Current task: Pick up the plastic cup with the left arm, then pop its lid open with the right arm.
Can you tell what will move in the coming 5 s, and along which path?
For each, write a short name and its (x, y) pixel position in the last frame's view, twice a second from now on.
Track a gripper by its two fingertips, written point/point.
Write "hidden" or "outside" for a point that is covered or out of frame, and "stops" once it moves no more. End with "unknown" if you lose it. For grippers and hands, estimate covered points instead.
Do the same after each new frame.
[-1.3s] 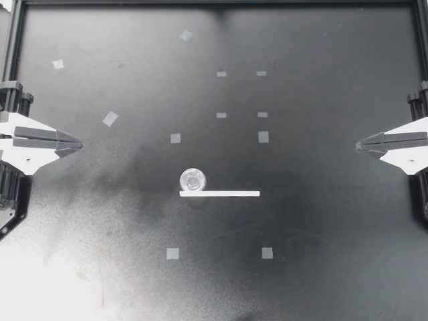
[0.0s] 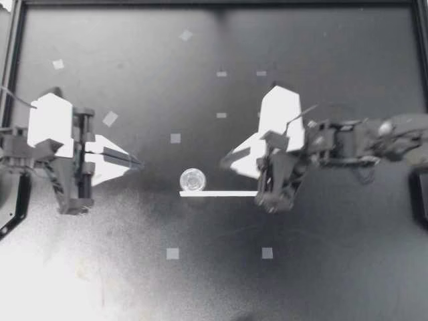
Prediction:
clear plastic cup: (193, 181) (193, 181) (193, 181) (194, 180) (196, 179) (194, 179) (191, 176) (182, 160) (173, 145) (183, 144) (186, 146)
clear plastic lid: (193, 180) (193, 180) (193, 180) (194, 180) (196, 179) (198, 178) (197, 174) (185, 159) (173, 144) (183, 142) (186, 145)
robot's left gripper: (133, 162)/(133, 162) (153, 159)/(155, 188) (165, 166)/(166, 196) (172, 163)/(174, 193) (182, 161)/(184, 190) (187, 160)/(190, 190) (189, 163)/(192, 191) (191, 171)/(192, 182) (171, 141)/(171, 156) (180, 136)/(181, 151) (182, 140)/(183, 156)
robot's right gripper: (230, 160)/(230, 160) (208, 178)/(208, 178) (206, 181)/(206, 181) (203, 175)/(203, 175) (204, 175)/(204, 175) (214, 178)/(214, 178) (214, 178)/(214, 178) (213, 177)/(213, 177) (236, 158)/(248, 141) (227, 150)/(219, 154) (218, 136)/(208, 139)

